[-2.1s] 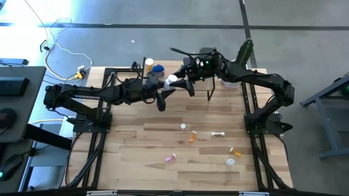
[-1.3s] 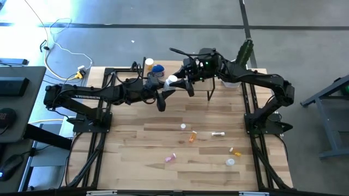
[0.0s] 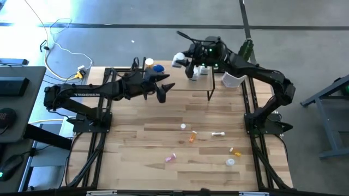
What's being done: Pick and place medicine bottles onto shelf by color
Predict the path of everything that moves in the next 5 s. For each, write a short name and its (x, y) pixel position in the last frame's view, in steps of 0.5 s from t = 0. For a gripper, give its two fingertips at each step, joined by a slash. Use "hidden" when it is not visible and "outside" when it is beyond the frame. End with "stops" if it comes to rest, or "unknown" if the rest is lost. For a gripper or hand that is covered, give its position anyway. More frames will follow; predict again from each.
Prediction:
robot's left gripper: (170, 75)/(175, 83) (168, 69)/(173, 76) (167, 67)/(173, 74) (167, 68)/(173, 75) (166, 72)/(171, 79) (156, 72)/(161, 81) (144, 76)/(147, 86) (143, 81)/(146, 91) stops
robot's right gripper: (176, 60)/(178, 56) (177, 53)/(179, 49) (176, 63)/(178, 59) (177, 65)/(179, 61) (177, 64)/(180, 58) (176, 60)/(180, 54) (171, 80)/(176, 74) (180, 106)/(186, 101) (197, 119)/(205, 115) (215, 140)/(221, 134) (225, 153)/(230, 145)

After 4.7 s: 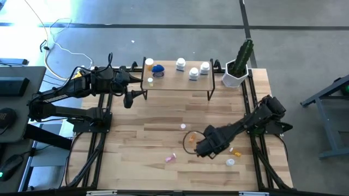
robot's right gripper: (219, 145)/(225, 139) (231, 155)/(237, 148) (239, 153)/(246, 148) (231, 161)/(238, 156) (229, 163)/(235, 157) (230, 164)/(234, 161) (231, 165)/(234, 162) (221, 163)/(224, 160) (206, 143)/(209, 141) (198, 114)/(201, 112) (200, 87)/(203, 84)

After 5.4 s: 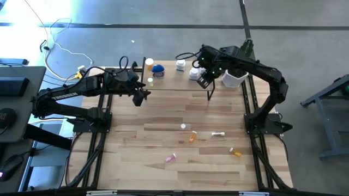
robot's left gripper: (146, 86)/(151, 92) (147, 84)/(152, 91) (147, 84)/(152, 91) (148, 87)/(153, 93) (153, 106)/(156, 114) (159, 126)/(161, 136) (163, 138)/(166, 148) (167, 150)/(169, 160) (167, 151)/(169, 161) (167, 152)/(168, 158) (169, 153)/(169, 156)
robot's right gripper: (205, 80)/(207, 77) (206, 83)/(207, 80) (203, 82)/(205, 78) (204, 82)/(209, 76) (205, 82)/(212, 78) (201, 93)/(208, 88) stops

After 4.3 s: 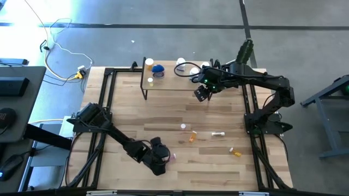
pink bottle with white cap: (171, 158) (172, 156) (173, 154) (180, 137) (184, 112) (186, 92) (183, 79) (180, 70) (180, 70) (180, 69) (182, 68)
robot's left gripper: (167, 151)/(169, 160) (168, 153)/(168, 157) (170, 152)/(170, 155) (177, 136)/(177, 140) (182, 112)/(182, 115) (185, 92)/(186, 96) (183, 77)/(185, 79) (181, 68)/(184, 71) (181, 67)/(183, 70) (180, 68)/(183, 72) (172, 67)/(178, 73)
robot's right gripper: (201, 92)/(208, 87) (201, 91)/(208, 87) (200, 96)/(207, 92) (199, 99)/(205, 95) (192, 101)/(197, 96) (185, 84)/(190, 81) (186, 71)/(191, 68) (181, 65)/(186, 61) (181, 65)/(183, 63) (181, 64)/(183, 63) (184, 61)/(186, 59)

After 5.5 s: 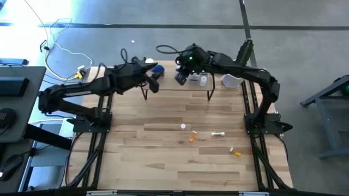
robot's left gripper: (158, 64)/(164, 70) (147, 60)/(152, 67) (146, 64)/(151, 70) (147, 65)/(152, 72) (147, 66)/(152, 73) (146, 66)/(152, 73) (144, 65)/(149, 73) (142, 66)/(147, 73) (141, 73)/(146, 79) (145, 89)/(148, 96) (147, 96)/(151, 103)
robot's right gripper: (177, 70)/(179, 67) (173, 73)/(175, 71) (173, 78)/(175, 75) (175, 79)/(177, 76) (173, 79)/(177, 75) (171, 77)/(176, 72) (175, 78)/(179, 73) (185, 92)/(187, 86) (190, 111)/(191, 105) (187, 124)/(188, 118) (185, 127)/(186, 121)

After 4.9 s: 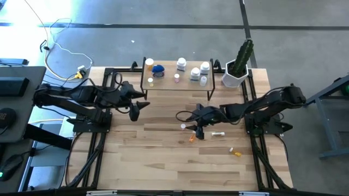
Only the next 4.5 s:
lilac bottle with white cap: (183, 127) (183, 127) (183, 127) (183, 126) (180, 119) (171, 98) (170, 77) (168, 69) (165, 78) (164, 82)
robot's left gripper: (147, 96)/(150, 103) (148, 96)/(152, 103) (148, 95)/(151, 102) (148, 94)/(151, 101) (142, 81)/(148, 87) (140, 72)/(146, 78) (140, 69)/(144, 75) (138, 65)/(143, 72) stops
robot's right gripper: (185, 128)/(186, 122) (180, 128)/(181, 122) (181, 129)/(181, 123) (181, 128)/(181, 125) (179, 122)/(179, 119) (168, 97)/(169, 94) (167, 75)/(168, 73) (164, 65)/(166, 62) (162, 81)/(163, 78) (162, 83)/(164, 80)

